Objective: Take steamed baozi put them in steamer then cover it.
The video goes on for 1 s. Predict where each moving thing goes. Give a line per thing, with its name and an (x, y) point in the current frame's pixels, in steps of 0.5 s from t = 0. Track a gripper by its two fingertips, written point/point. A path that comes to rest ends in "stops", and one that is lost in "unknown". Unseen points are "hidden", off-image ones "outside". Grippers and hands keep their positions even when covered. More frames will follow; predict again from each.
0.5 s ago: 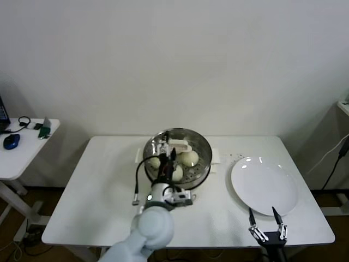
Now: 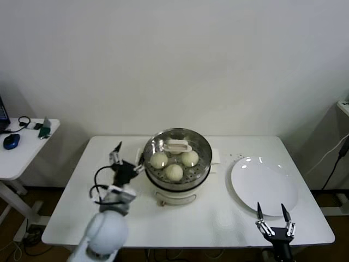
robot's left gripper: (123, 142)/(143, 153) (99, 168)/(123, 172) (95, 188)/(118, 189)

